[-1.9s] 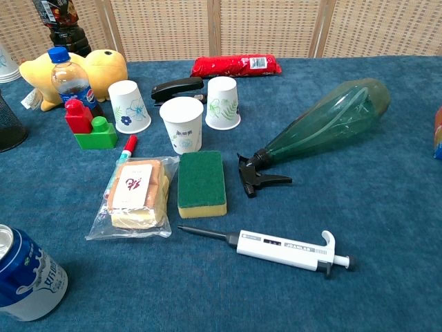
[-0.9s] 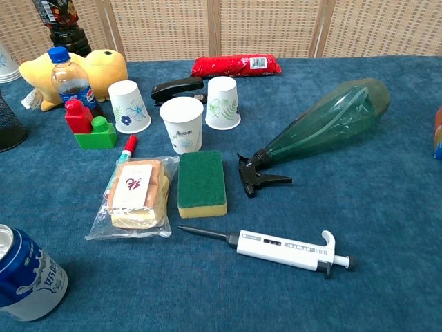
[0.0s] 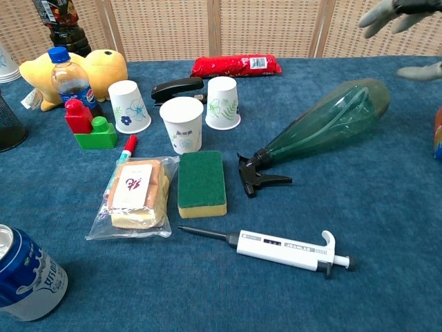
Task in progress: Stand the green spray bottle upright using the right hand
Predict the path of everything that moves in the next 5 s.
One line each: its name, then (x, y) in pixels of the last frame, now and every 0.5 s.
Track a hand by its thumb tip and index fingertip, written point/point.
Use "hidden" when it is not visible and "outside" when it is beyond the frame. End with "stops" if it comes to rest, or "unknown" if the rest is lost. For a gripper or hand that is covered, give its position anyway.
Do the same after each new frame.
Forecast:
green spray bottle: (323, 127) (323, 127) (323, 127) (323, 127) (323, 127) (325, 128) (328, 128) (335, 123) (342, 108) (348, 89) (351, 66)
five-fingered robot hand: (398, 73)/(360, 25) (355, 102)/(309, 60) (316, 125)/(267, 91) (312, 131)/(268, 104) (314, 144)/(271, 119) (309, 148)/(278, 131) (305, 149)/(282, 137) (308, 136)/(288, 123) (310, 106)/(295, 88) (320, 66)/(312, 46) (339, 16)/(329, 10)

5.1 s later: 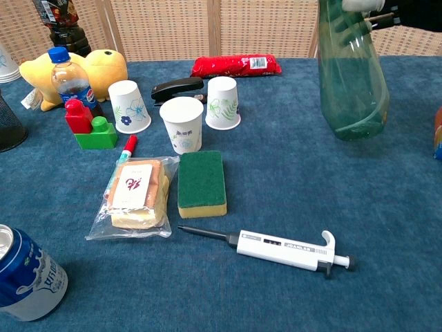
green spray bottle: (351, 61) (355, 51) (358, 55) (376, 72) (375, 71) (376, 73) (378, 74) (380, 74) (385, 73) (392, 74) (398, 75)
five-fingered robot hand: (343, 6)/(333, 3) (356, 0)/(349, 0) (369, 5)/(361, 0) (384, 21)/(381, 0) (379, 29)/(381, 2) (383, 35)/(387, 5) (389, 36)/(393, 6) (395, 34)/(398, 8) (407, 18)/(400, 4) (430, 0)/(399, 4) outside

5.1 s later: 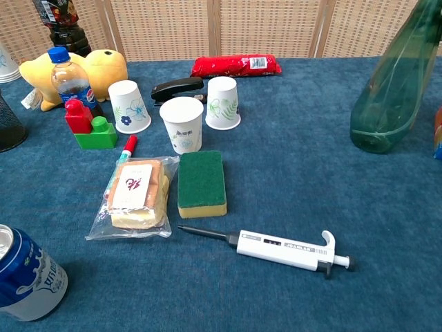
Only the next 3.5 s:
robot's right hand: (428, 16) (429, 16) (434, 15) (441, 16) outside outside outside outside

